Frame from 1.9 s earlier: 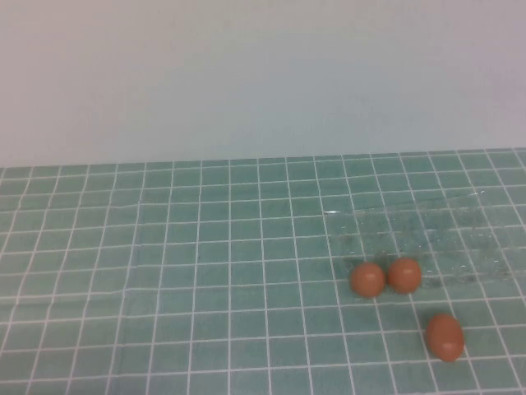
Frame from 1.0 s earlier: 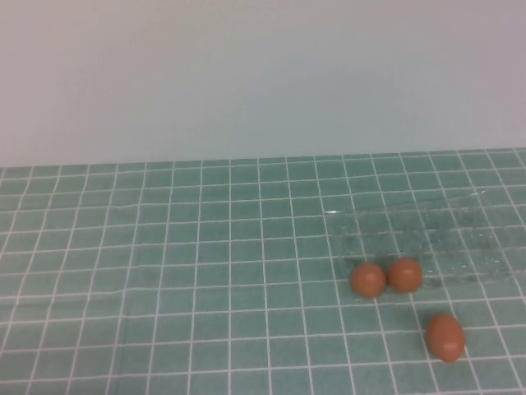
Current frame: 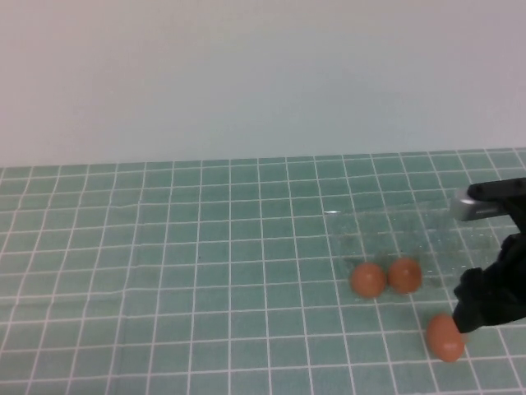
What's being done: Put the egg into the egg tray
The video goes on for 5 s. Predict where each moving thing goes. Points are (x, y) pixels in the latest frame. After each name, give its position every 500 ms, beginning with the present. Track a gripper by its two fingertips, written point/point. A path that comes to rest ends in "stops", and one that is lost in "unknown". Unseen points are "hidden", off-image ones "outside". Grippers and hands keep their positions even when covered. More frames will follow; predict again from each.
brown egg: (445, 337) (445, 337) (443, 339) (448, 299) (467, 197) (470, 172) (450, 206) (444, 229) (444, 247) (442, 253) (441, 260)
robot's right gripper: (445, 286)/(487, 282) (401, 285)/(443, 285) (407, 305)/(445, 306) (417, 286)/(445, 284) (449, 139)/(482, 134) (446, 166)/(477, 156) (436, 188)/(465, 179) (442, 203)/(471, 197) (437, 227)/(464, 221) (436, 231)/(463, 225) (434, 231)/(465, 224)

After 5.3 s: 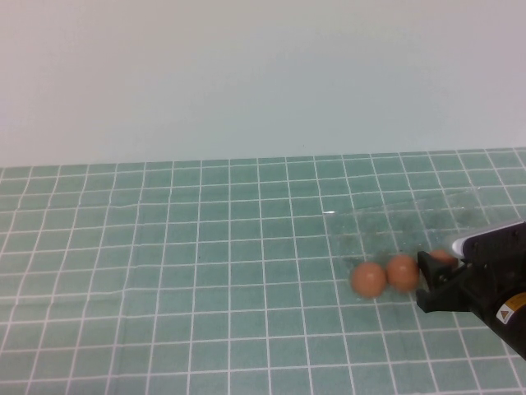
robot's right gripper: (431, 231)/(467, 223) (438, 187)/(457, 181) (503, 182)/(504, 182) outside outside outside outside outside outside stops

